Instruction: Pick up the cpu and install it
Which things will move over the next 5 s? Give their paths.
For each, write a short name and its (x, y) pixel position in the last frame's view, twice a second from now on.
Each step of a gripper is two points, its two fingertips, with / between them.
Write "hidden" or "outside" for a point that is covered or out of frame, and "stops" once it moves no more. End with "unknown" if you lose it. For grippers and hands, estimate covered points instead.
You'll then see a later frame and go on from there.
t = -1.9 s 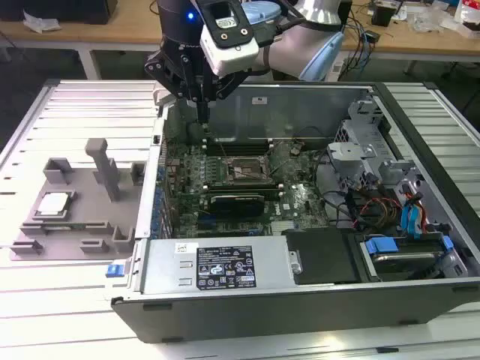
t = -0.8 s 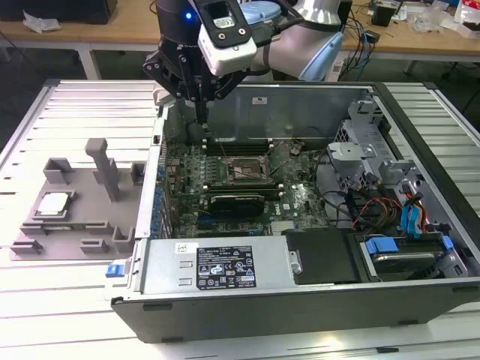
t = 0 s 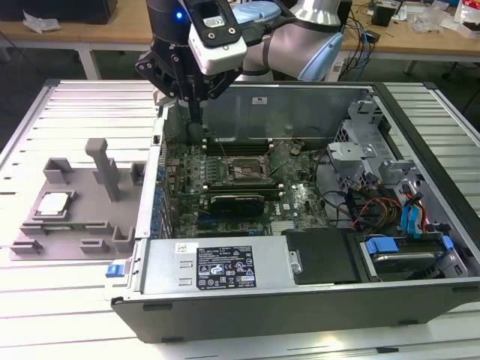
gripper: (198, 123)/(197, 123) (195, 123)/(195, 123) (191, 123)/(191, 123) (187, 122)/(187, 122) (183, 122)/(183, 122) (178, 122)/(177, 122) (173, 122)/(172, 122) (167, 121)/(166, 121) (160, 121)/(159, 121) (152, 120)/(152, 120) (145, 120)/(145, 120)

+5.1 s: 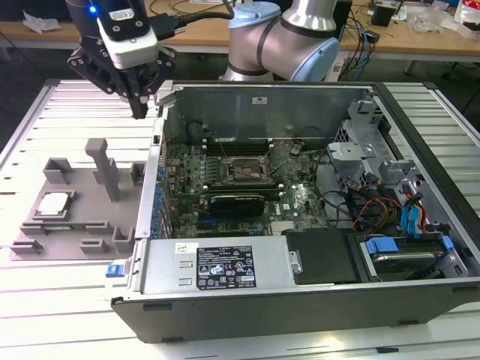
gripper: (144, 120)/(143, 120) (136, 119)/(135, 119) (128, 118)/(127, 118) (119, 117)/(119, 117) (106, 117)/(105, 117) (91, 116)/(91, 116) (73, 119)/(72, 119) (68, 125)/(68, 125) (63, 132)/(63, 132) (59, 135)/(58, 135) (54, 137)/(53, 137)

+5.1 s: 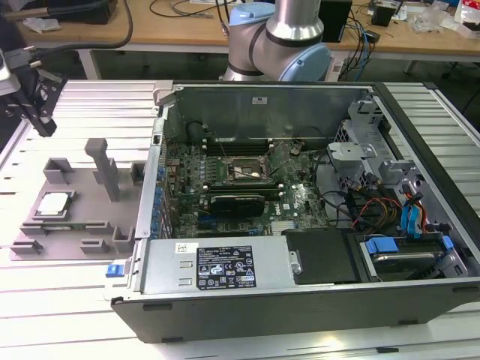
gripper: (53, 138)/(52, 138) (46, 144)/(45, 144) (42, 154)/(41, 154) (41, 164)/(41, 164) (42, 169)/(42, 169) (43, 172)/(42, 172) (42, 173)/(42, 173) (42, 173)/(42, 173) (43, 173)/(42, 173) (40, 176)/(40, 176) (44, 183)/(44, 183)

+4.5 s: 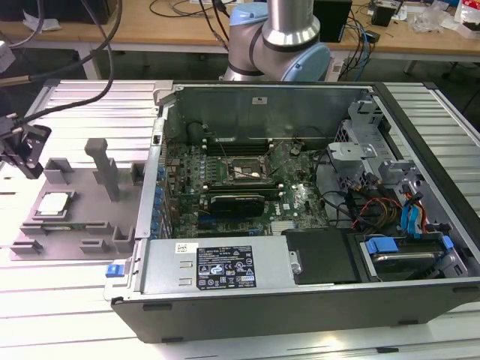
gripper: (40, 176)/(40, 176) (44, 183)/(44, 183) (48, 190)/(47, 190) (50, 192)/(50, 192) (51, 194)/(51, 194) (51, 195)/(51, 195) (51, 197)/(51, 197) (52, 197)/(52, 197) (54, 201)/(54, 201) stops

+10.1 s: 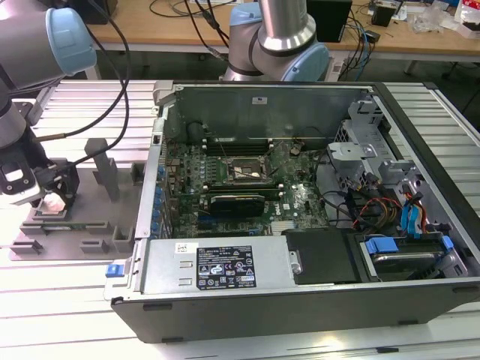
silver square CPU: (53, 202) (53, 202) (53, 202) (53, 202) (53, 202) (53, 202) (53, 202) (53, 202) (50, 199) (47, 195) (42, 188)
gripper: (74, 205)/(44, 205) (74, 205)/(44, 206) (73, 206)/(42, 206) (74, 206)/(44, 206) (75, 206)/(44, 206) (75, 206)/(44, 206) (75, 206)/(44, 206) (72, 206)/(48, 207) (69, 203)/(45, 203) (67, 199)/(41, 199) (63, 192)/(37, 192)

